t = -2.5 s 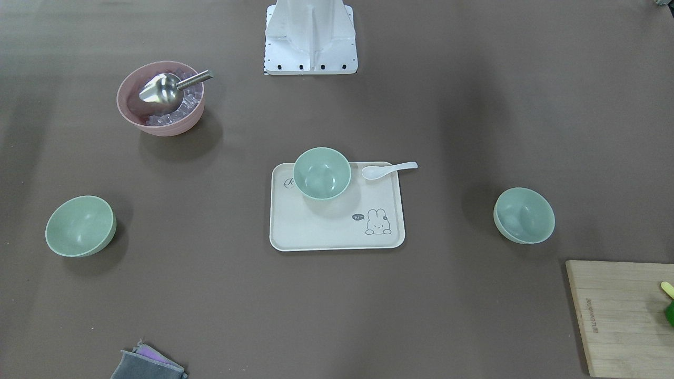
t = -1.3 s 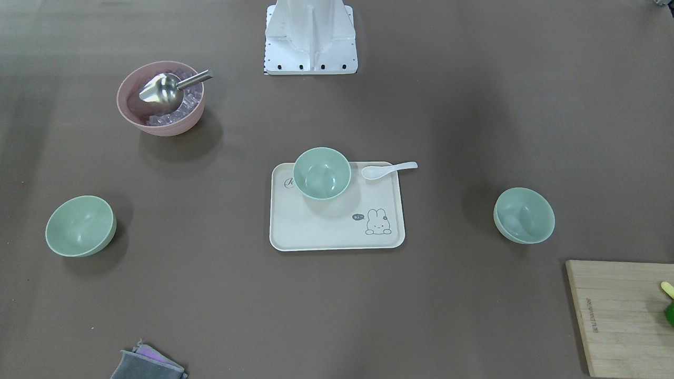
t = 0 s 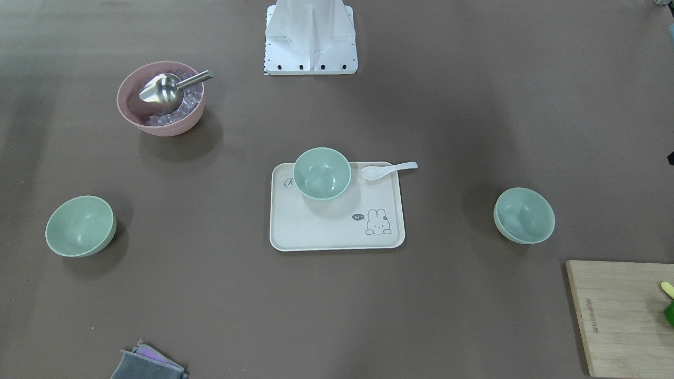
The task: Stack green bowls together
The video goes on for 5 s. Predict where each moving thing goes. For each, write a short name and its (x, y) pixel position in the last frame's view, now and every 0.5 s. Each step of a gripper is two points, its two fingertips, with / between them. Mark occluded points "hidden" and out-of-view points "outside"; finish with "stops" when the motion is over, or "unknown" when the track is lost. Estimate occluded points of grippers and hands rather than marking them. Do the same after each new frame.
green bowl: (523, 216) (523, 216) (523, 216) (523, 216) (523, 216) (523, 216) (507, 209) (482, 199) (451, 188) (383, 172) (326, 159)
robot's left gripper: outside/(673, 162) (656, 197)/(613, 182) (606, 214)/(568, 205) (583, 224)/(550, 218) (569, 223)/(541, 217) (559, 221)/(533, 214) (542, 218)/(540, 217) (515, 207)/(513, 207) (441, 185)/(439, 184) (377, 165)/(375, 165) (355, 157)/(353, 157)

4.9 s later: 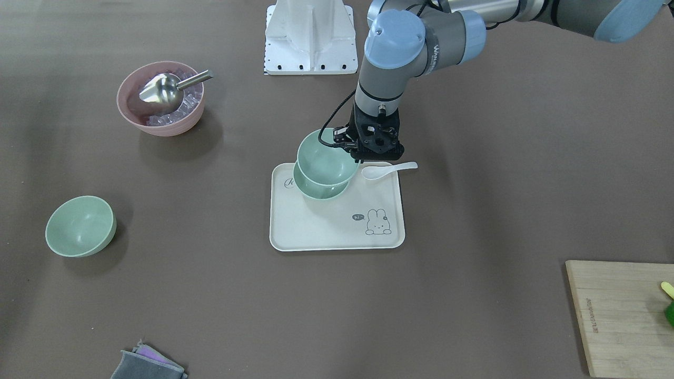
green bowl: (327, 158) (321, 165) (318, 168) stops
robot's left gripper: (357, 157)/(355, 157) (350, 165)/(348, 165) (348, 170)/(346, 170) (349, 170)/(347, 170) (348, 169)/(346, 169) (349, 172)/(346, 172) (354, 173)/(337, 171) (369, 163)/(332, 158) (455, 155)/(412, 148) (637, 169)/(588, 155) outside
robot's right gripper: outside outside outside outside outside outside outside outside outside outside (21, 202)/outside

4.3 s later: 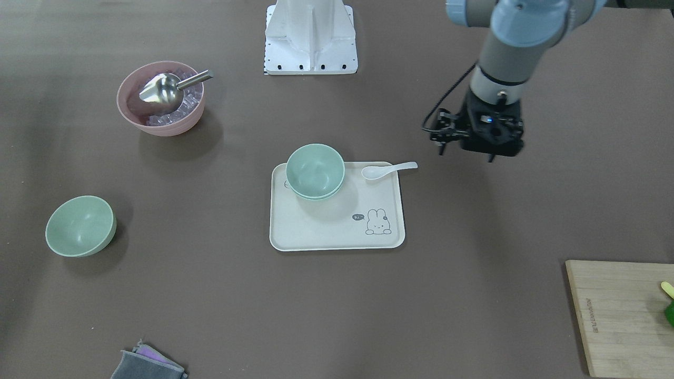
green bowl: (81, 226) (81, 226) (81, 226) (81, 226) (80, 226) (78, 225) (93, 218) (163, 198) (240, 175) (279, 163) (297, 162)
robot's left gripper: (577, 166)/(530, 155) outside/(669, 150) outside outside outside outside outside outside outside outside outside
robot's right gripper: outside (7, 187)/outside (47, 224)/(3, 226) (66, 227)/(29, 228) (64, 226)/(34, 226) (56, 224)/(49, 224) (63, 222)/(61, 222) (108, 209)/(105, 209) (214, 179)/(212, 179) (266, 161)/(264, 162) (291, 160)/(289, 160)

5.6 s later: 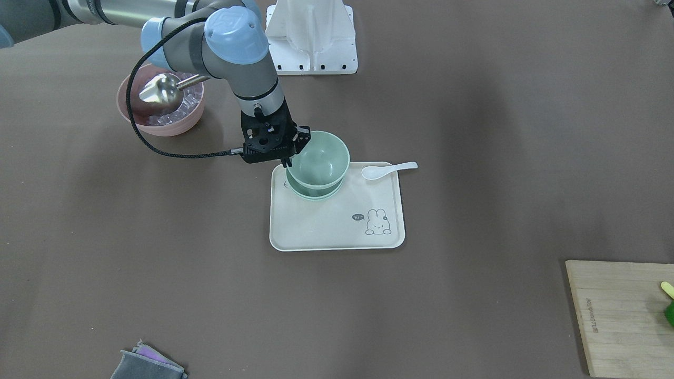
robot's right gripper: (289, 166)/(287, 166) (288, 166)/(286, 167) (287, 169)/(285, 170) (288, 169)/(286, 169) (290, 167)/(288, 167) (298, 165)/(285, 168) (301, 168)/(262, 175) (248, 193)/(203, 196) (164, 190)/(112, 194) (16, 175)/outside outside

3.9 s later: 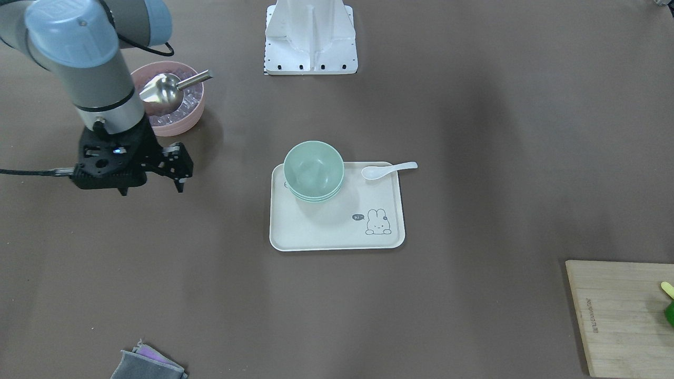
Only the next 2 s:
robot's right gripper: (182, 190)/(132, 194) (36, 180)/outside outside outside outside

